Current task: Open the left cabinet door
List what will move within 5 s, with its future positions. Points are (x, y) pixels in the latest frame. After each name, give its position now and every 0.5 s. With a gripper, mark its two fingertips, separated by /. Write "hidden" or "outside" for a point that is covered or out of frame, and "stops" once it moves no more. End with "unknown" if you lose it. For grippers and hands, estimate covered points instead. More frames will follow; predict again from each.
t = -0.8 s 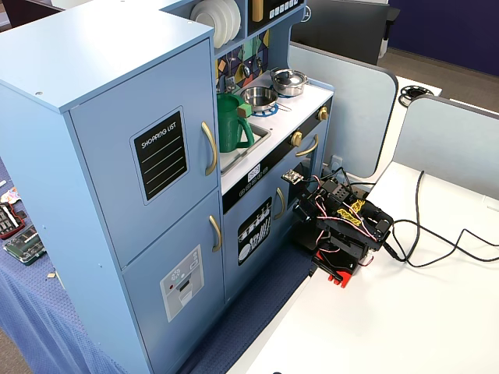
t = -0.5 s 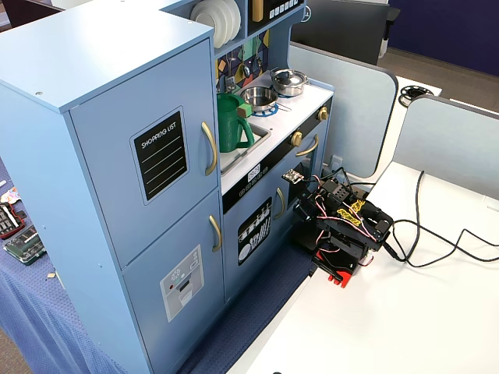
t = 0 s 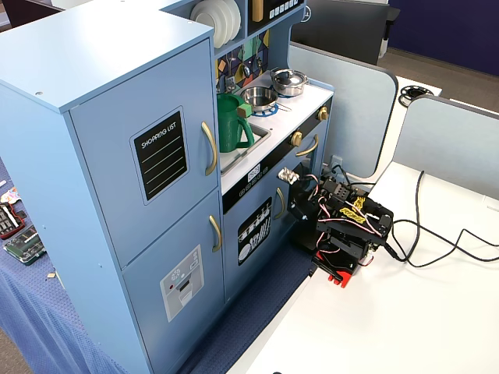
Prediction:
blue cabinet door with shopping list: (157, 150) (157, 150) (157, 150) (157, 150) (157, 150) (163, 154) (172, 161) (174, 162) (180, 169) (184, 177) (185, 178)
black robot gripper: (281, 221)/(284, 216) (254, 182)/(258, 175) (243, 164)/(248, 152) (229, 164)/(233, 149) (214, 169)/(217, 150) (215, 185)/(212, 162) (255, 185)/(249, 163) (246, 166)/(246, 148) (241, 181)/(241, 162) (244, 185)/(244, 167) (259, 200)/(260, 186)

